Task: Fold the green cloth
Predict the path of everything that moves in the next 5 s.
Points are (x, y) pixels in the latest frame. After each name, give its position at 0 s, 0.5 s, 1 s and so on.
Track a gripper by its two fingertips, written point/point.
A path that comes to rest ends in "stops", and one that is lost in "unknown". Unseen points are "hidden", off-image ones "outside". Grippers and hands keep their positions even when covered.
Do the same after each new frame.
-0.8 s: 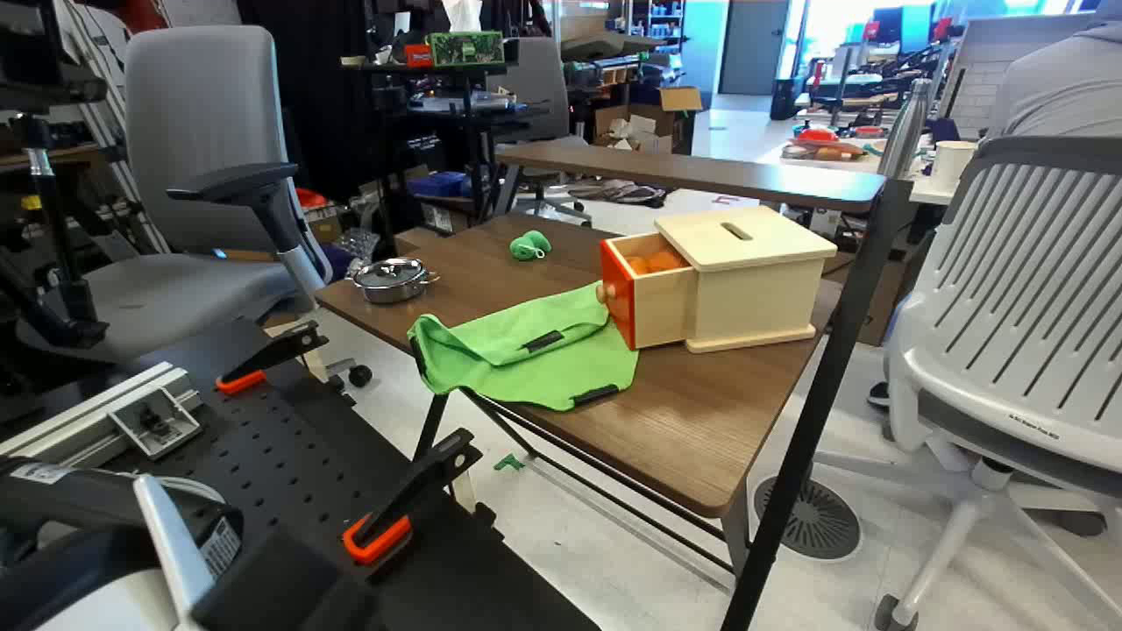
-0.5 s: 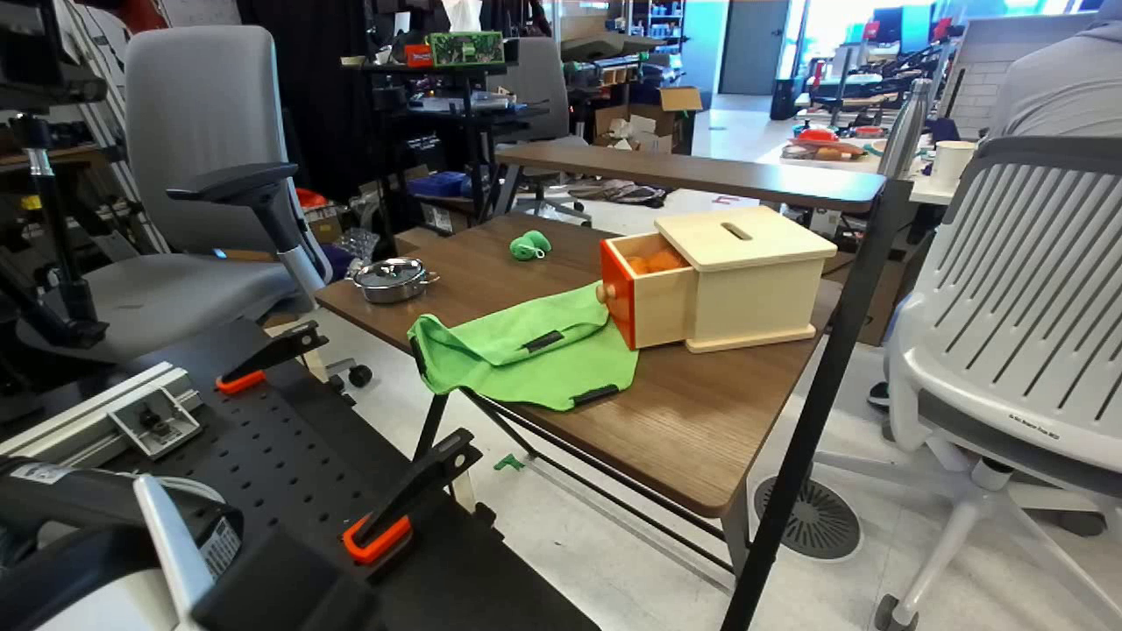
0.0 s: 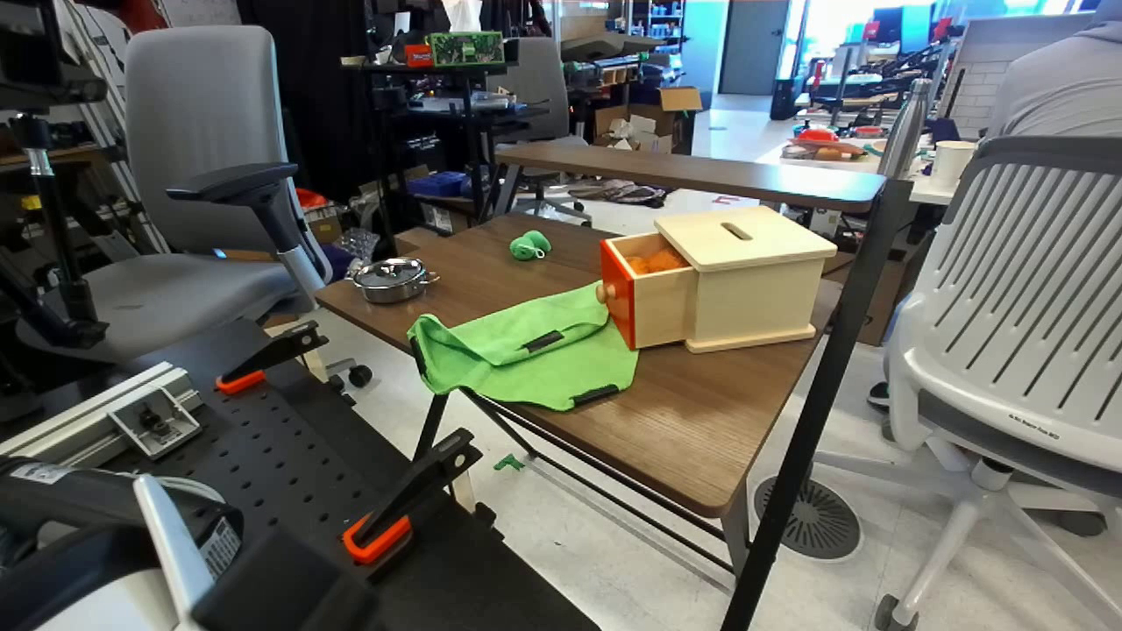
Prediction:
gripper: (35, 79)/(42, 57) (48, 79)/(50, 60) (228, 85)/(175, 87) (332, 166)/(252, 165) (348, 276)/(256, 281) (380, 326)/(290, 341) (422, 347)/(344, 358) (440, 347)/(376, 352) (422, 350)/(395, 351) (401, 353)/(397, 354) (401, 347)/(397, 347)

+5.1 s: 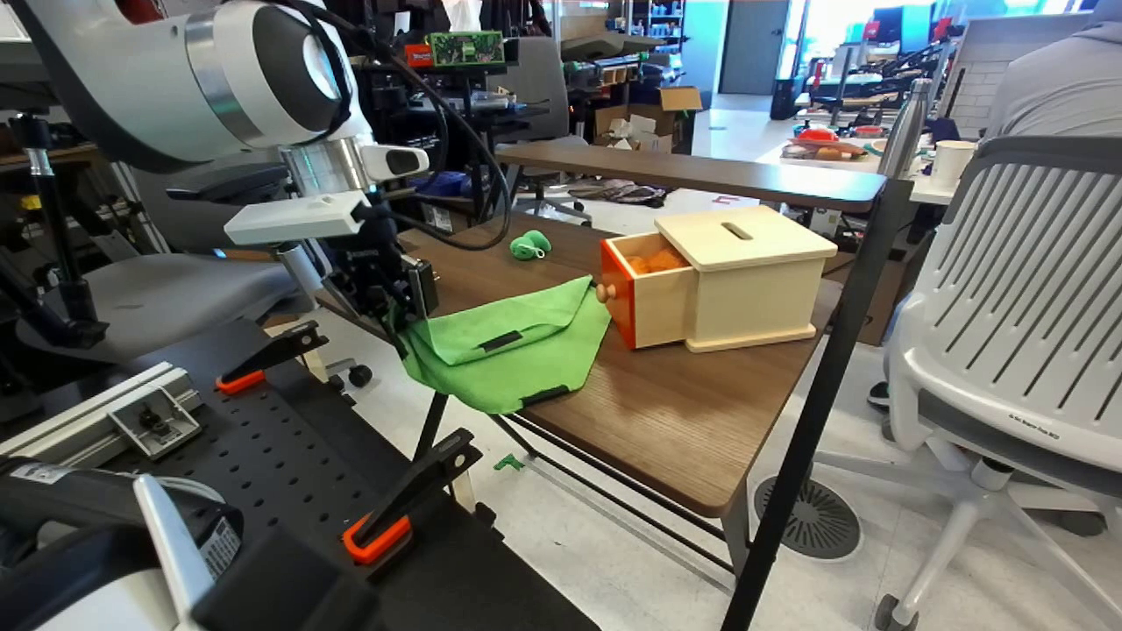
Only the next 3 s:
green cloth: (508, 349) (512, 337) (521, 337) (532, 336) (540, 336) stops
gripper: (404, 339)/(400, 339) (427, 271)/(423, 272) (458, 267)/(453, 268) (507, 295)/(502, 295) (551, 293)/(547, 293) (567, 310)/(535, 310) (590, 274)/(533, 278)

